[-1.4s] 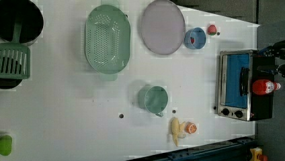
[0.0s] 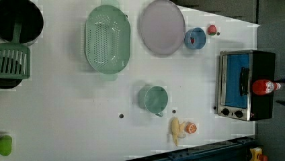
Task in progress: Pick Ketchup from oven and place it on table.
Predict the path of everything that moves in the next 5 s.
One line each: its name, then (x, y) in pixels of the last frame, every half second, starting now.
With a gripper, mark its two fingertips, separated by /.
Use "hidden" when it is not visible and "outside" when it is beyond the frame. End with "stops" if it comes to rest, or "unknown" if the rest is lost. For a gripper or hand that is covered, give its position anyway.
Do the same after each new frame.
red ketchup bottle: (265, 87) (265, 87) (265, 88) (269, 87) (278, 81) (274, 70) (245, 77) (212, 86) (189, 89) (188, 79) (187, 74)
robot gripper: (273, 81)/(276, 101) outside (266, 80)/(266, 99) (271, 79)/(271, 96) (281, 75)/(282, 89) (275, 61)/(280, 75) (243, 68)/(249, 82) (208, 78)/(215, 92) (187, 82)/(194, 96) (197, 73)/(203, 91) (226, 63)/(232, 85)

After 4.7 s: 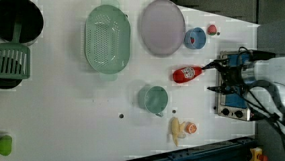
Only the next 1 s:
robot gripper: (202, 68)/(207, 88) (244, 58)/(249, 83) outside

